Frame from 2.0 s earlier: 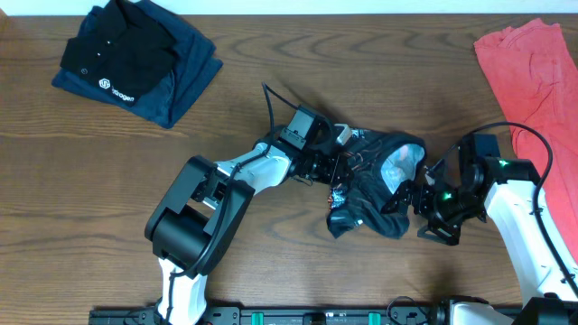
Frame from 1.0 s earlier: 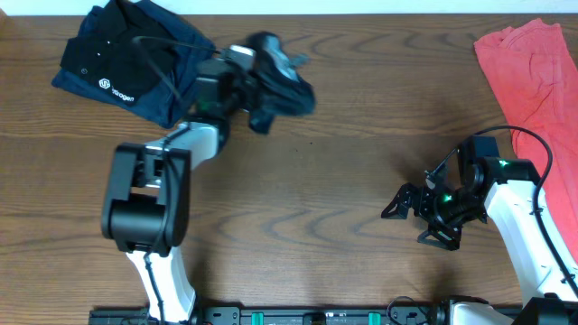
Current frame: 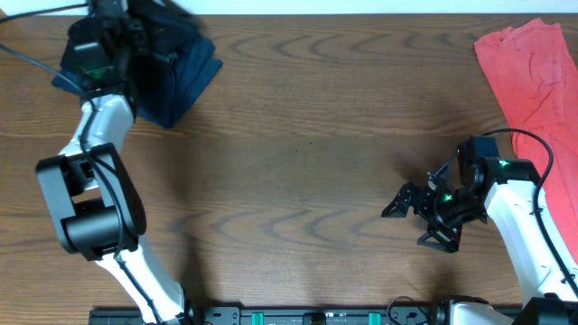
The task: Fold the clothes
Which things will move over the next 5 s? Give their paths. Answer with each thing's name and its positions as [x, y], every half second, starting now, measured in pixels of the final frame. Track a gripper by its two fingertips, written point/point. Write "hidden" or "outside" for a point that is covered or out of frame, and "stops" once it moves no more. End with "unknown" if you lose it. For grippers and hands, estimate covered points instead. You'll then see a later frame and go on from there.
black printed garment: [150, 32] [127, 40] [122, 43] [121, 44] [121, 45] stops
robot's left gripper: outside [62, 39]/[106, 33] [62, 35]/[104, 23] [78, 51]/[116, 34] [94, 63]/[129, 46] [119, 54]/[126, 51] [141, 59]/[152, 48] [139, 39]/[159, 20] outside [118, 32]/[119, 31] outside

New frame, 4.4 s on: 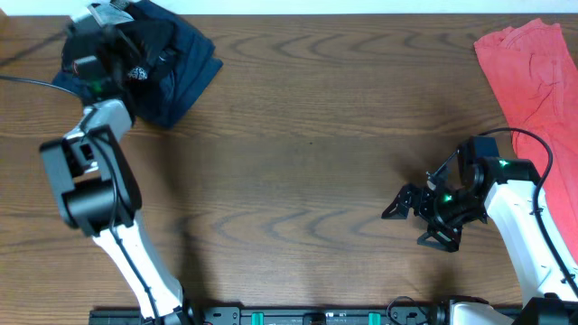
robot's left gripper: [113, 20]/[114, 20] [100, 6]/outside [100, 64]/[148, 50] [146, 201]/[192, 184] [164, 229]/[206, 213] stops
robot's right gripper: [386, 216]/[418, 240] [387, 215]/[420, 239] [394, 196]/[428, 216] [406, 210]/[445, 220] [426, 206]/[471, 217] [428, 205]/[473, 217] [428, 205]/[473, 217] [428, 204]/[473, 216] [421, 180]/[464, 182] [407, 182]/[452, 174] [411, 184]/[460, 175]

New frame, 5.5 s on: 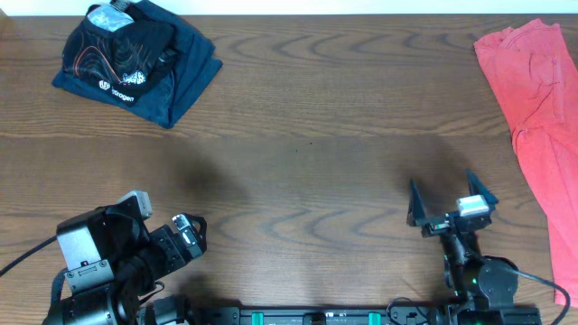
robot's left gripper: [165, 230]/[206, 213] [165, 230]/[206, 213] [165, 230]/[206, 213] [165, 230]/[206, 213] [176, 226]/[220, 218] [182, 195]/[228, 204] [181, 167]/[228, 184] [170, 174]/[214, 178] [154, 181]/[199, 176] stops

